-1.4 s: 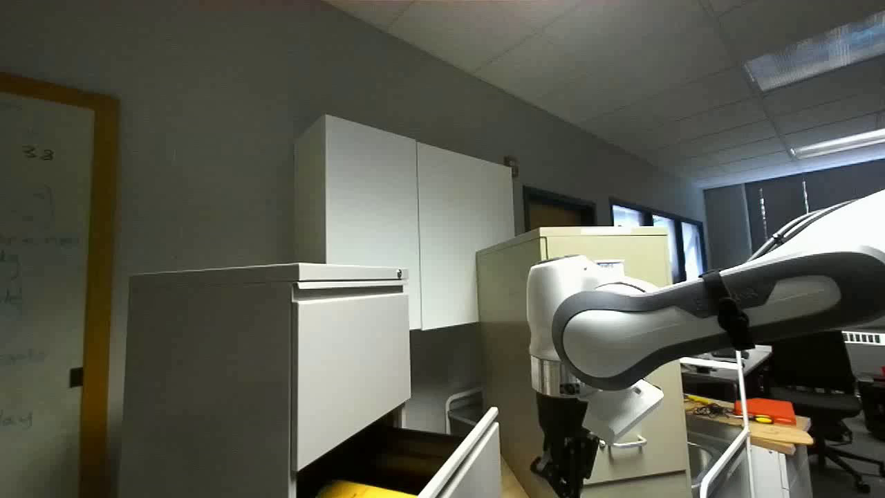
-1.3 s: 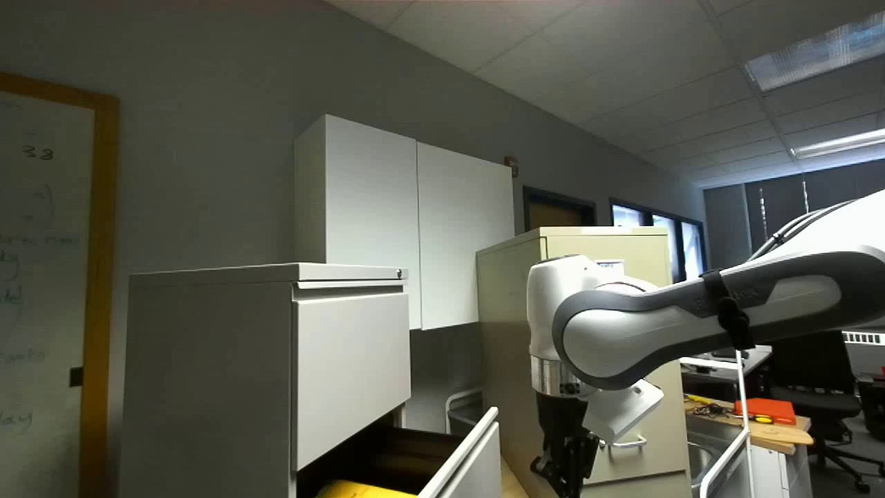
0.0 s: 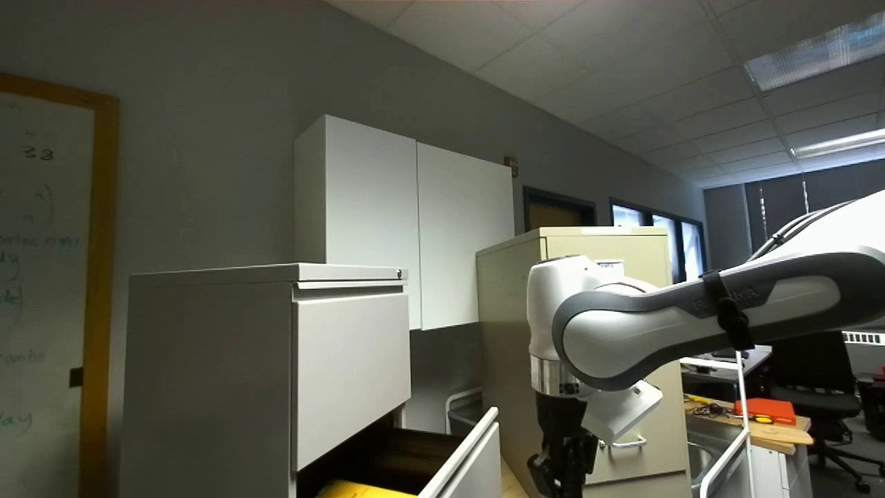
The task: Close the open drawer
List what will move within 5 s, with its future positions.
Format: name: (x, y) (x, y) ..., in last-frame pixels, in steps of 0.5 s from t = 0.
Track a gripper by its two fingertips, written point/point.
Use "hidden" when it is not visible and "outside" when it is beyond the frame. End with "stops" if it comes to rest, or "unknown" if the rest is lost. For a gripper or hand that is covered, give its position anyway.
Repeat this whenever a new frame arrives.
light gray cabinet drawer: (422, 472) (422, 472) (422, 472) (422, 472) (422, 472) (419, 472) (412, 472) (408, 472) stops
gripper: outside (578, 484)/outside (565, 461)/(531, 477) (549, 449)/(536, 450) (519, 445)/(518, 444) (482, 430)/(480, 428) (473, 430)/(471, 428) (472, 434)/(471, 432) (497, 482)/(495, 480) (480, 461)/(479, 459) (474, 451)/(472, 449)

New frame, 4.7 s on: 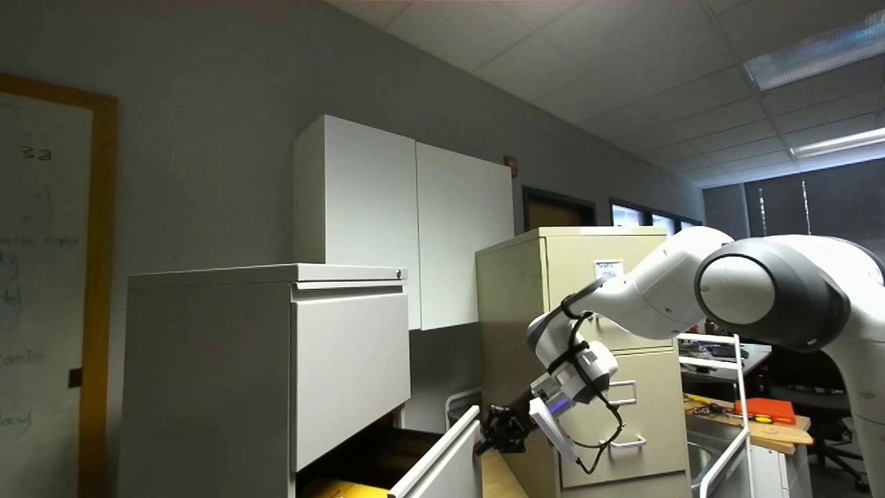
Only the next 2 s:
light gray cabinet drawer: (407, 472) (400, 472) (389, 472) (378, 472) (369, 471)
gripper: (477, 454)/(476, 452) (466, 446)/(465, 444) (433, 431)/(432, 430) (413, 431)/(411, 429) (391, 432)/(390, 430)

